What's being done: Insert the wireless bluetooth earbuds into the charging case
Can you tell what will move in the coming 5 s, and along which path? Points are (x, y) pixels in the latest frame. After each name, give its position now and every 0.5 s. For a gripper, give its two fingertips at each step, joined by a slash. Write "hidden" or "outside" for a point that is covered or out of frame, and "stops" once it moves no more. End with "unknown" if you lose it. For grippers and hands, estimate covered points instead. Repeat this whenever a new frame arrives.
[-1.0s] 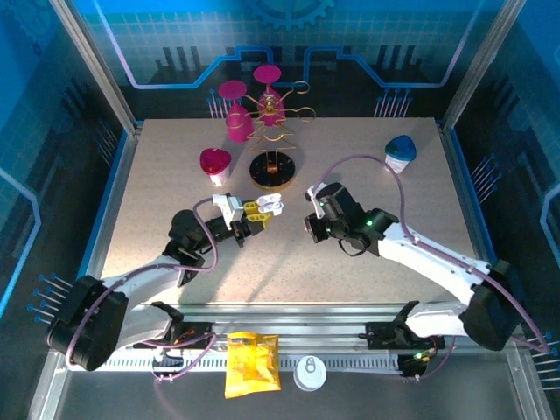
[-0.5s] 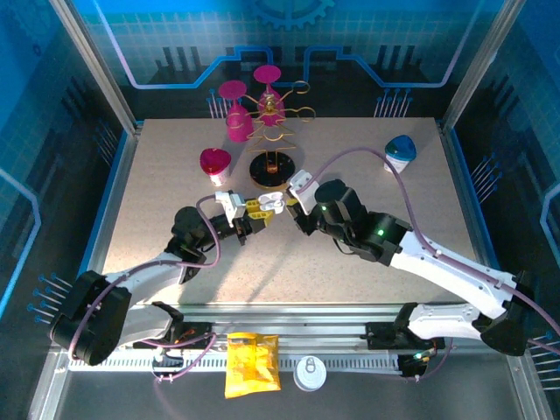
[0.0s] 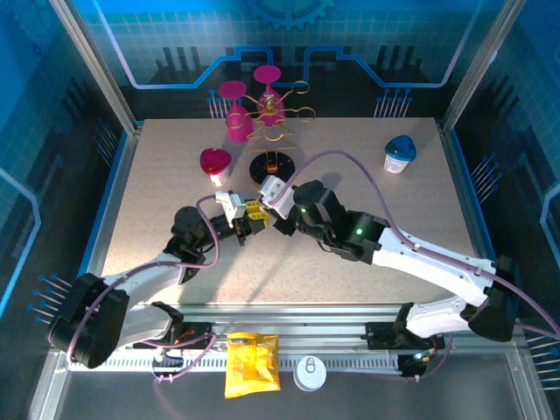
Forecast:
white earbud charging case: (270, 204) hidden hidden hidden (268, 201) (269, 206) (271, 210) (273, 212) (276, 215) (276, 218) (281, 218)
robot's left gripper: (269, 206)/(272, 211) (268, 206)/(271, 211) (268, 202)/(270, 207) (268, 203)/(270, 207) (268, 204)/(270, 209) (269, 207)/(271, 213) (269, 210)/(271, 216) (268, 208)/(270, 214) (273, 213)/(274, 219) (275, 219)/(275, 224) (272, 202)/(276, 232)
robot's right gripper: (268, 201)/(270, 198) (264, 199)/(266, 196) (264, 200)/(266, 197) (262, 204)/(270, 192) (275, 188)/(288, 176) (273, 183)/(285, 175) (275, 196)/(287, 189) (277, 203)/(289, 195) (283, 221)/(288, 210) (284, 220)/(285, 217) (287, 217)/(288, 215)

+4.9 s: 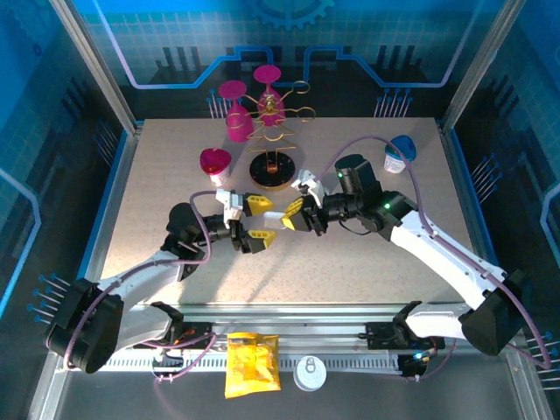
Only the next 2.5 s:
white earbud charging case: (276, 220) (302, 211) (312, 218) (319, 224) stops
robot's left gripper: (273, 206)/(276, 232) (266, 204)/(279, 235) (273, 224)/(284, 253) (242, 195)/(267, 215) (181, 205)/(213, 209) (181, 199)/(211, 199)
robot's right gripper: (285, 218)/(285, 216) (310, 210)/(311, 209) (321, 224)/(324, 224) (333, 200)/(358, 196) (368, 205)/(399, 204) (362, 199)/(392, 196)

